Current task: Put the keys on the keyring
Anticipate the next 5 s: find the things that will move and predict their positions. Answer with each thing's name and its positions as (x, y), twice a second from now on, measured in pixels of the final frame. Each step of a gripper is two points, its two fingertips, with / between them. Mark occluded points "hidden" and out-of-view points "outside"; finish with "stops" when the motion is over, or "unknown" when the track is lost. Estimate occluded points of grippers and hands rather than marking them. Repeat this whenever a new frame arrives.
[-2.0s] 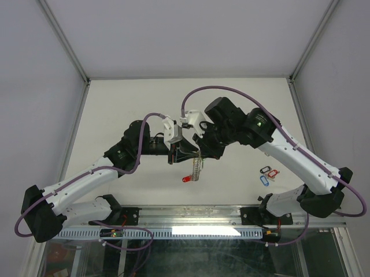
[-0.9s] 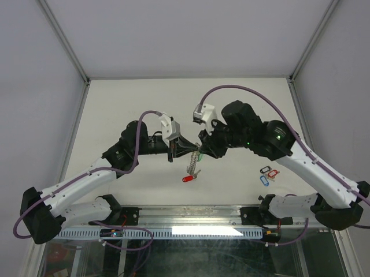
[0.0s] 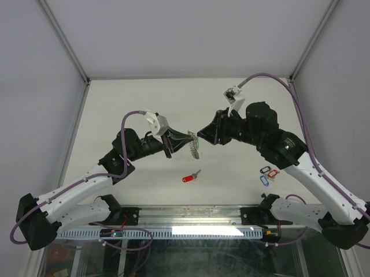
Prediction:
large keyring with tagged keys: (194, 145) (193, 147) (192, 149) (191, 149) (191, 148) (191, 149) (192, 149) (194, 153) (195, 156) (196, 159) (196, 161)
robot's left gripper: (193, 137)/(193, 138) (193, 137)/(193, 138) (193, 137)/(193, 138) (193, 137)/(193, 138) (193, 138)/(193, 139) (193, 138)/(193, 139) (192, 138)/(193, 139) (195, 144)/(195, 145) (196, 147)/(196, 148) (197, 149)/(197, 150) (197, 150)/(197, 151)
robot's right gripper: (198, 133)/(203, 131) (196, 135)/(198, 135) (197, 136)/(197, 136) (197, 136)/(197, 136) (197, 138)/(197, 138) (196, 142)/(197, 141) (200, 140)/(204, 137) (202, 151)/(205, 144) (205, 146)/(206, 139) (202, 151)/(202, 144) (197, 155)/(196, 149)

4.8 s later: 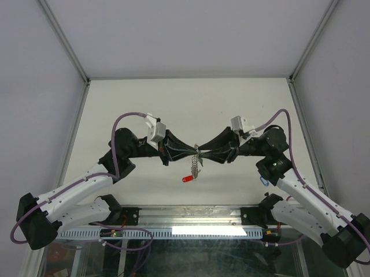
robot's left gripper: (197, 150)/(197, 151) (197, 150)/(197, 151) (197, 150)/(197, 151) (195, 146)/(196, 154) (188, 140)/(191, 150) (186, 141)/(189, 151) (190, 144)/(193, 156) (193, 149)/(195, 157) (196, 151)/(196, 156) (196, 154)/(196, 157) (197, 154)/(197, 157)
robot's right gripper: (198, 154)/(198, 148) (197, 154)/(196, 150) (197, 153)/(197, 152) (199, 148)/(199, 148) (195, 156)/(195, 156) (201, 159)/(201, 159) (199, 158)/(199, 158) stops

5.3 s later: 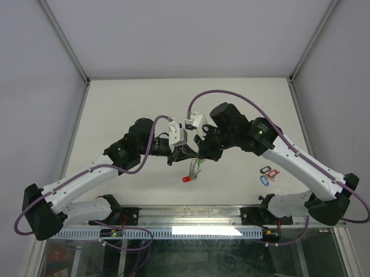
large keyring with tagged keys: (195, 164) (195, 160) (193, 156) (190, 151) (189, 148) (188, 147) (188, 148) (188, 147) (188, 148) (189, 150) (190, 153)
robot's left gripper: (198, 155)/(198, 156) (197, 151)/(197, 152) (196, 148)/(196, 149) (189, 137)/(189, 138) (189, 136)/(189, 137) (189, 136)/(189, 137) (189, 136)/(189, 137) (189, 136)/(189, 137) (189, 136)/(189, 137) (189, 137)/(189, 137) (191, 142)/(191, 143)
robot's right gripper: (199, 156)/(199, 156) (198, 152)/(199, 149) (201, 136)/(206, 132) (202, 129)/(207, 129) (193, 134)/(196, 134) (193, 134)/(194, 134) (193, 135)/(194, 135) (193, 137)/(193, 137) (192, 139)/(192, 139) (192, 139)/(193, 139) (199, 144)/(202, 140)

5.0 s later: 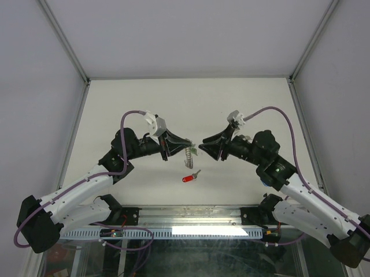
large keyring with tagged keys: (190, 154) (190, 159) (190, 162) (188, 163) (185, 163) (189, 158) (195, 149) (194, 144) (193, 143) (193, 145) (193, 147)
robot's left gripper: (191, 143)/(191, 143) (193, 150)/(193, 151) (193, 153)/(193, 154) (193, 153)/(193, 154) (193, 153)/(193, 154) (193, 145)/(193, 153) (189, 131)/(194, 144) (192, 131)/(199, 145) (196, 137)/(198, 141) (196, 137)/(198, 141) (194, 139)/(196, 143)
robot's right gripper: (199, 145)/(202, 140) (197, 155)/(198, 149) (194, 157)/(195, 151) (191, 158)/(192, 154) (190, 156)/(190, 156) (195, 151)/(195, 151) (199, 142)/(199, 142) (199, 137)/(199, 137) (198, 135)/(198, 135) (197, 135)/(198, 135) (199, 136)/(202, 133)

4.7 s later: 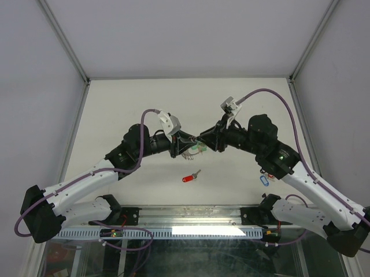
large keyring with tagged keys: (193, 147) (193, 147) (193, 148) (193, 149) (191, 150) (189, 152) (187, 154) (187, 154) (187, 153) (188, 150) (189, 145)
robot's right gripper: (197, 137)/(199, 134) (202, 137)/(204, 134) (202, 152)/(203, 149) (196, 156)/(198, 150) (194, 151)/(195, 146) (193, 150)/(194, 146) (192, 149)/(192, 148) (193, 147)/(193, 147) (194, 146)/(194, 146) (195, 142)/(195, 142) (197, 136)/(197, 136)

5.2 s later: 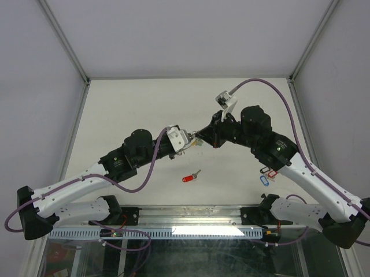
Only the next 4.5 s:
large keyring with tagged keys: (189, 143) (190, 141) (190, 140) (189, 141) (187, 140) (189, 145) (192, 151) (194, 154) (193, 155) (191, 151)
robot's left gripper: (190, 135)/(192, 137) (189, 133)/(190, 135) (189, 133)/(190, 135) (187, 134)/(188, 136) (186, 134)/(187, 136) (188, 137)/(189, 139) (195, 146)/(196, 148) (197, 148)/(198, 150) (197, 149)/(197, 152) (195, 142)/(195, 144)
robot's right gripper: (196, 133)/(196, 133) (196, 132)/(196, 132) (196, 134)/(196, 134) (194, 137)/(194, 137) (193, 138)/(194, 138) (204, 139)/(207, 132) (201, 155)/(201, 149) (197, 154)/(198, 148) (197, 150)/(197, 150) (196, 145)/(196, 145)

